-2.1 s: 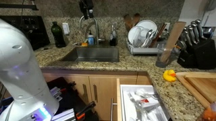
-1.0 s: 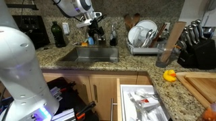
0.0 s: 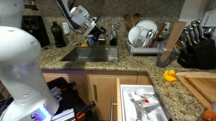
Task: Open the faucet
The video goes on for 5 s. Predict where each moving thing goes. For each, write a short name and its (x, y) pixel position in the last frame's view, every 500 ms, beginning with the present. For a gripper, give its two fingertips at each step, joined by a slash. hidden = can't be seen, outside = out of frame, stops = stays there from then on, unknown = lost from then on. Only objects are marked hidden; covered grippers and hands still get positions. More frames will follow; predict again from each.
black robot gripper: (100, 42)/(108, 36) (97, 44)/(105, 38) (95, 46)/(102, 40) (96, 47)/(103, 41) (103, 45)/(109, 37) (101, 42)/(108, 35) (98, 42)/(102, 37) (100, 40)/(105, 38) (100, 38)/(105, 37) (98, 35)/(104, 34) (98, 34)/(104, 33)

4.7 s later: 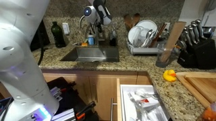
black robot gripper: (98, 34)/(103, 33) (98, 35)/(104, 34) (99, 35)/(105, 34) (100, 36)/(106, 35) (100, 36)/(106, 35) (100, 36)/(107, 36) (101, 36)/(107, 36) (102, 35)/(105, 35) (102, 35)/(105, 35) stops

